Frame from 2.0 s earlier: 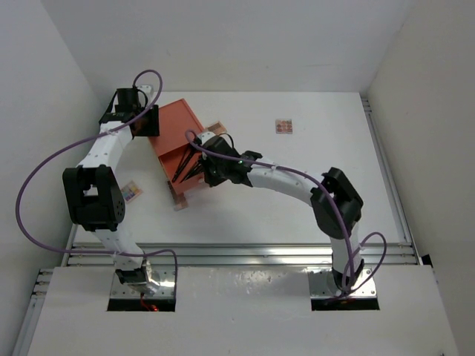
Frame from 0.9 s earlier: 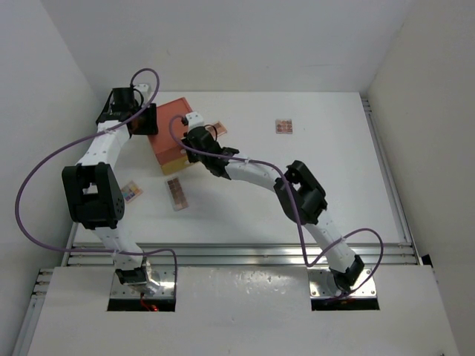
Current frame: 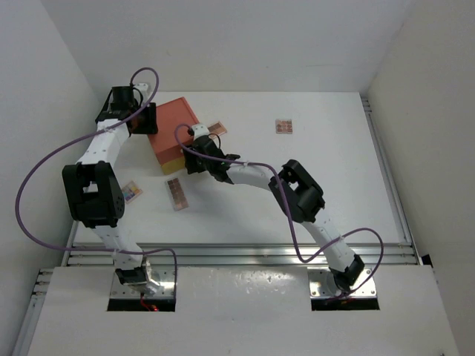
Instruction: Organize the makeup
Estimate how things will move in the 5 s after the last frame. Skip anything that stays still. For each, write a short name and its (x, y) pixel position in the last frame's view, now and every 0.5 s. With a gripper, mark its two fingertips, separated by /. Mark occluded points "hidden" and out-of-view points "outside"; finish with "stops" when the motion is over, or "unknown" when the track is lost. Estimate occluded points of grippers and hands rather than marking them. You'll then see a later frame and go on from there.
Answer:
yellow drawer: (177, 145) (177, 144) (177, 144) (177, 143) (182, 149) (190, 160) (196, 168) stops
long brown eyeshadow palette: (177, 194) (177, 194) (177, 194) (177, 194) (178, 198) (182, 209) (185, 219) stops
robot's left gripper: (146, 129)/(158, 129) (146, 128)/(158, 128) (146, 128)/(158, 128) (146, 128)/(158, 128) (146, 128)/(158, 128) (147, 128)/(159, 128) (147, 128)/(159, 128) (139, 126)/(162, 127) (98, 156)/(123, 148) (104, 152)/(124, 165) (106, 146)/(122, 164)
robot's right gripper: (187, 164)/(199, 160) (183, 165)/(194, 161) (184, 162)/(193, 159) (187, 159)/(191, 158) (189, 161)/(192, 159) (205, 180)/(208, 178) (210, 186)/(213, 184) (203, 192)/(221, 181) (215, 196)/(236, 182) (225, 204)/(245, 187) (249, 204)/(269, 188)

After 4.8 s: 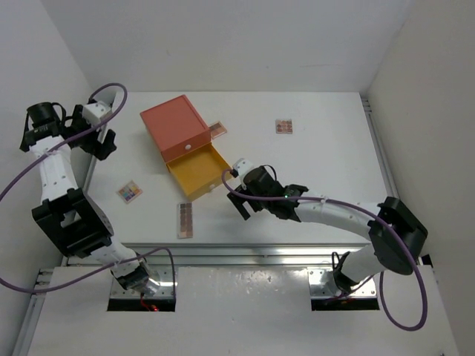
multicolored square palette: (130, 192) (130, 192) (130, 192) (131, 193) (134, 193) (135, 190) (164, 176) (202, 164) (206, 167) stops
robot's left gripper: (97, 131)/(116, 147) (122, 183)/(134, 200) (120, 179)/(132, 196) (129, 187)/(139, 203) (129, 186)/(140, 202) (133, 189)/(142, 201) (157, 160)/(165, 175) (201, 153)/(211, 167) (202, 156)/(214, 170) (202, 149)/(217, 164) (198, 177)/(187, 200)
robot's right gripper: (240, 206)/(260, 189) (251, 199)/(272, 184) (249, 201)/(269, 187) (248, 198)/(269, 184) (250, 197)/(271, 183) (252, 196)/(273, 183) (261, 189)/(285, 180) (266, 188)/(291, 182) (271, 190)/(296, 185) stops

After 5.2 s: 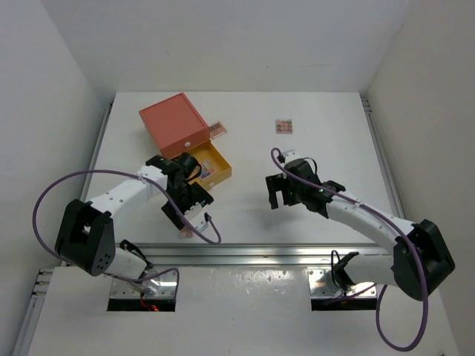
long brown eyeshadow palette: (185, 220) (185, 220) hidden hidden (215, 215) (211, 181) (205, 167) (201, 167) (196, 167) stops
robot's left gripper: (200, 202)/(181, 218) (196, 214)/(176, 226) (194, 214)/(179, 222) (197, 217)/(184, 225) (216, 210)/(209, 223) (209, 166)/(214, 179) (194, 162)/(202, 173) (187, 161)/(196, 170) (185, 160)/(198, 172) (189, 144)/(202, 157) (173, 94)/(191, 103)
robot's right gripper: (270, 199)/(294, 192) (275, 207)/(299, 201) (275, 208)/(299, 201) (276, 208)/(301, 201) (278, 205)/(303, 199) (278, 200)/(303, 196) (279, 192)/(304, 189) (274, 178)/(299, 177) (275, 170)/(298, 169) (274, 133)/(296, 134) (275, 129)/(296, 129)

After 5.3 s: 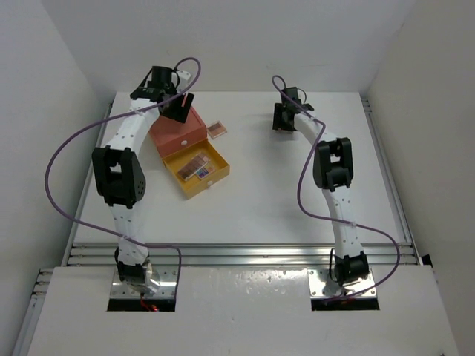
nine-pan pink eyeshadow palette: (284, 126) (280, 130) (246, 135) (207, 150) (204, 169) stops
robot's left gripper: (167, 111)/(184, 118) (159, 113)/(177, 119) (155, 113)/(173, 119) (155, 113)/(173, 119) (155, 113)/(173, 119) (153, 113)/(171, 120) (146, 113)/(164, 121) (152, 92)/(171, 105) (216, 121)/(231, 136) (219, 124)/(236, 135) (219, 132)/(237, 139)
robot's right gripper: (279, 129)/(293, 129) (278, 132)/(292, 132) (246, 127)/(261, 125) (197, 160)/(210, 155) (197, 172)/(213, 162) (194, 160)/(212, 150) (219, 123)/(238, 122) (229, 142)/(248, 142) (280, 148)/(301, 153) (283, 164)/(305, 166) (285, 167)/(307, 168)

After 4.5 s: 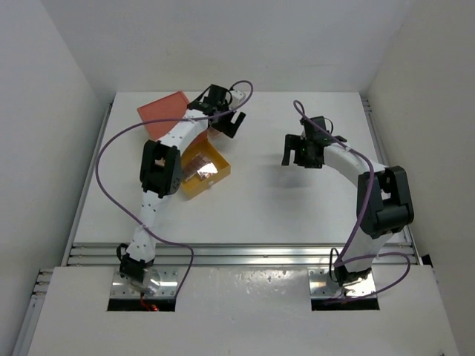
robot's left gripper: (219, 123)/(236, 134) (219, 132)/(237, 139) (228, 141)/(241, 149) (242, 143)/(254, 154) (215, 130)/(233, 137) (209, 123)/(228, 129) (207, 124)/(226, 129) (219, 132)/(234, 139) (231, 142)/(247, 154) (232, 143)/(243, 152) (235, 146)/(246, 155)
robot's right gripper: (283, 164)/(304, 166) (285, 167)/(306, 168) (286, 165)/(308, 166) (289, 164)/(311, 165) (290, 166)/(312, 167) (289, 162)/(311, 163) (288, 158)/(311, 159) (287, 156)/(310, 156) (289, 160)/(312, 160) (291, 160)/(315, 160) (294, 162)/(318, 162)

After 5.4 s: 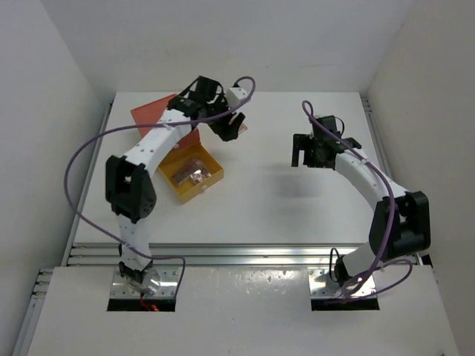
yellow drawer: (189, 171) (189, 171) (188, 170) (188, 170) (187, 169) (184, 167) (176, 155) (170, 143) (169, 141) stops
long brown eyeshadow palette: (187, 171) (187, 171) (187, 171) (186, 170) (184, 168) (181, 166) (179, 163) hidden hidden hidden hidden
nine-pan pink eyeshadow palette: (200, 174) (200, 174) (199, 174) (199, 173) (198, 173) (196, 171) (188, 160) (183, 150) hidden hidden hidden
small peach blush palette: (237, 129) (194, 157) (176, 168) (174, 167) (173, 166) (171, 164) (169, 162) hidden hidden hidden hidden
robot's left gripper: (226, 125)/(236, 137) (181, 164)/(192, 174) (174, 161)/(189, 175) (174, 133)/(189, 145) (146, 109)/(158, 113) (147, 120)/(158, 123) (149, 119)/(159, 122) (150, 118)/(159, 122) (149, 118)/(158, 121) (139, 115)/(158, 119) (82, 138)/(108, 134)
robot's right gripper: (293, 163)/(317, 164) (286, 168)/(310, 168) (288, 169)/(313, 169) (282, 171)/(291, 170) (221, 176)/(221, 176) (207, 184)/(207, 184) (193, 173)/(194, 173) (187, 156)/(187, 157) (186, 154)/(187, 155) (214, 163)/(230, 161) (297, 182)/(324, 182)

